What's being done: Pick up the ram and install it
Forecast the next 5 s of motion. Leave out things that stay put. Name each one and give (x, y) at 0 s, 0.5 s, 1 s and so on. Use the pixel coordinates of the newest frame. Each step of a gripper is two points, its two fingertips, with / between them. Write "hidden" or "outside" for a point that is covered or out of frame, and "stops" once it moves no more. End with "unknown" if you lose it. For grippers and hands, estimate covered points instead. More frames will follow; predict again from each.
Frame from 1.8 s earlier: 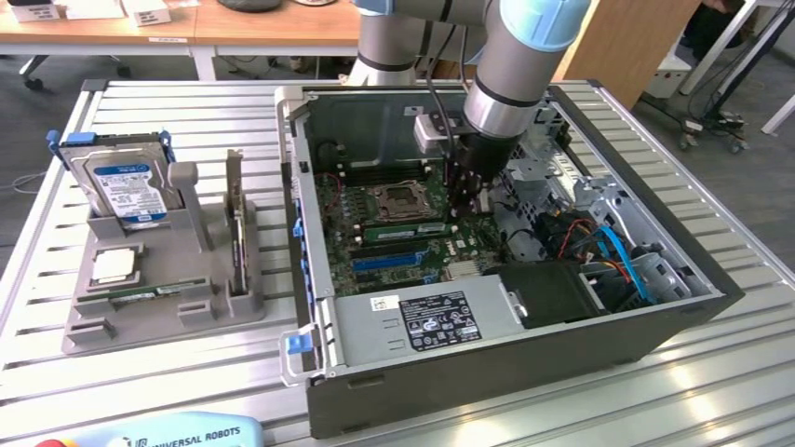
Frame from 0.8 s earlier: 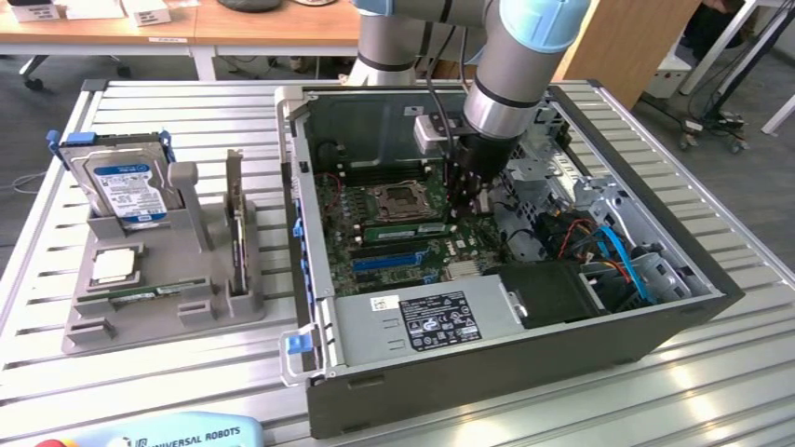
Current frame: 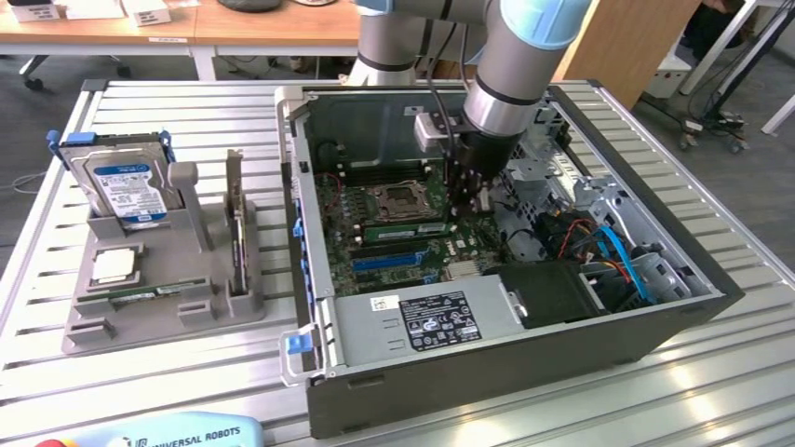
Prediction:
gripper: (450, 220)/(450, 220) (451, 215)/(451, 215) (453, 211)/(453, 211) (453, 211)/(453, 211) (447, 211)/(447, 211) (433, 213)/(433, 213) (421, 214)/(421, 214) (410, 215)/(410, 215) (400, 216)/(400, 216) (392, 217)/(392, 217) (390, 217)/(390, 217)

